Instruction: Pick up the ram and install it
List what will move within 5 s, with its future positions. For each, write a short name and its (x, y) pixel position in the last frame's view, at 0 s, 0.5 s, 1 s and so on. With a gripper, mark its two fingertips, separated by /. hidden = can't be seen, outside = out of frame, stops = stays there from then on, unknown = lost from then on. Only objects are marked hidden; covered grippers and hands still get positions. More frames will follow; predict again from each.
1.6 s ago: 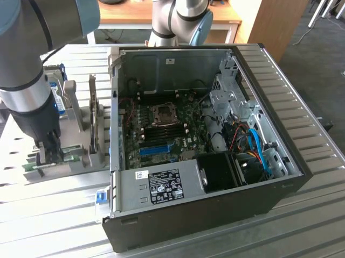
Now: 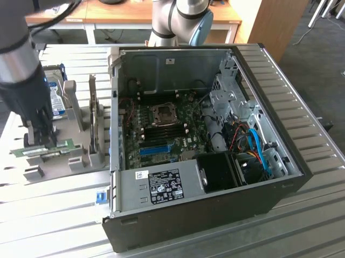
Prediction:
green RAM stick: (43, 148) (39, 142) (35, 135) (32, 128) (28, 121) (24, 114) (20, 107) (16, 102) (14, 98) (14, 95) (16, 95)
robot gripper: (50, 148)/(50, 145) (47, 141)/(47, 138) (44, 134)/(44, 131) (40, 127)/(41, 124) (37, 119)/(37, 117) (33, 112)/(34, 110) (29, 105)/(30, 102) (26, 99)/(27, 96) (24, 95)/(25, 92) (24, 92)/(25, 90) (26, 92)/(27, 90)

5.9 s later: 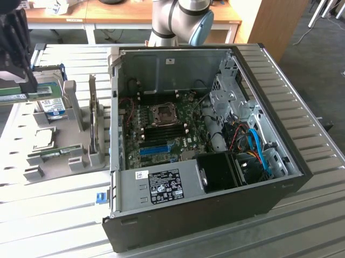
green RAM stick: (20, 95) (27, 94) (34, 94) (41, 93) (50, 93) (59, 92) (68, 91) (78, 91) (88, 90) (97, 90) (106, 89)
robot gripper: (30, 92)/(31, 89) (37, 91)/(38, 89) (45, 91)/(46, 88) (52, 90)/(53, 88) (61, 90)/(62, 87) (70, 90)/(71, 87) (80, 89)/(80, 86) (89, 88)/(89, 85) (98, 88)/(99, 85) (107, 87)/(108, 84) (116, 86)/(117, 84)

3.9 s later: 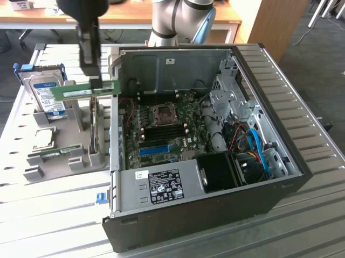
green RAM stick: (86, 90) (95, 90) (104, 89) (113, 89) (121, 88) (129, 88) (137, 87) (144, 87) (149, 87) (153, 87) (157, 87)
robot gripper: (96, 88)/(97, 85) (106, 87)/(106, 84) (115, 86)/(115, 84) (123, 86)/(123, 83) (132, 85)/(132, 83) (140, 85)/(140, 82) (149, 84)/(149, 82) (156, 84)/(156, 82) (160, 84)/(160, 82) (165, 84)/(164, 81) (169, 83)/(169, 81)

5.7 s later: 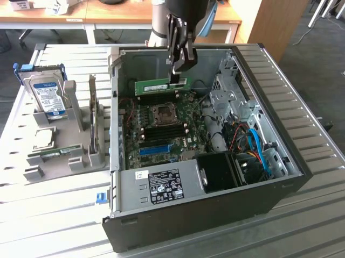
green RAM stick: (163, 87) (165, 86) (165, 86) (165, 85) (165, 83) (164, 81) (163, 78) (163, 76) (163, 74) (162, 72) (162, 71)
robot gripper: (175, 83)/(174, 81) (177, 83)/(176, 81) (177, 83)/(177, 80) (177, 82)/(176, 80) (176, 80)/(176, 78) (176, 78)/(175, 76) (175, 76)/(174, 73) (174, 74)/(174, 71) (174, 72)/(173, 69) (173, 70)/(173, 67) (173, 69)/(172, 67)

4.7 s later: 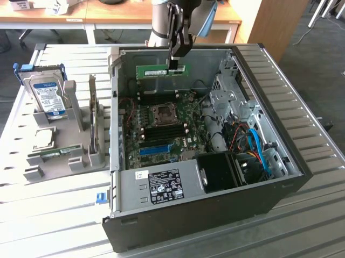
green RAM stick: (162, 71) (162, 71) (162, 73) (162, 76) (162, 80) (162, 84) (162, 87) (161, 89) (161, 91) stops
robot gripper: (173, 69)/(172, 67) (173, 69)/(172, 67) (173, 70)/(172, 68) (173, 74)/(172, 71) (172, 77)/(172, 75) (172, 81)/(171, 79) (171, 84)/(171, 82) (171, 87)/(171, 85) (171, 89)/(171, 87) stops

